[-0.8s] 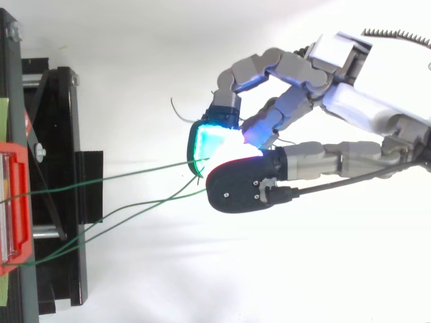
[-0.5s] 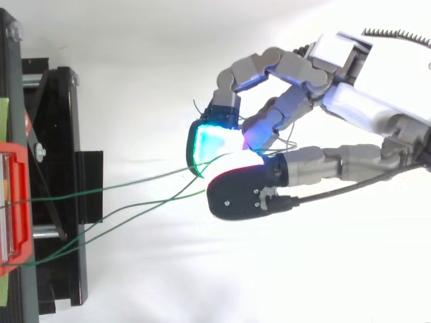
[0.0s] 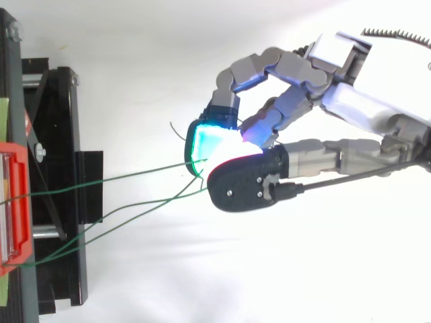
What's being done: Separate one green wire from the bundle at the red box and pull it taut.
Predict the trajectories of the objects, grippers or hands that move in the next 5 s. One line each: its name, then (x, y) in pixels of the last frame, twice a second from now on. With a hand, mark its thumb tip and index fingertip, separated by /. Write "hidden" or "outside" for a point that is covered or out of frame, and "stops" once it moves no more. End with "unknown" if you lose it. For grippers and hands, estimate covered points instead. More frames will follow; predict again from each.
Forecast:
green wire: (133, 174) (131, 177) (136, 188) (139, 190) (140, 192) (139, 186) (133, 171) (131, 166) (127, 168) (123, 172) (120, 174)
green wire: (134, 217) (133, 213) (135, 213) (140, 223) (144, 231) (143, 231) (139, 231) (136, 230) (127, 218) (116, 202) (110, 192)
green wire: (131, 205) (131, 203) (132, 208) (134, 209) (135, 210) (135, 210) (132, 209) (130, 207) (121, 201) (112, 195) (106, 191)
robot hand: (209, 183)/(198, 174) (204, 168)/(203, 176) (205, 176)/(203, 175) (209, 194)/(201, 175) (213, 209)/(200, 176) (211, 201)/(199, 176) (207, 187)/(198, 176) (204, 186)/(197, 175) (206, 187)/(197, 174) (209, 188)/(198, 173) (210, 189)/(199, 173)

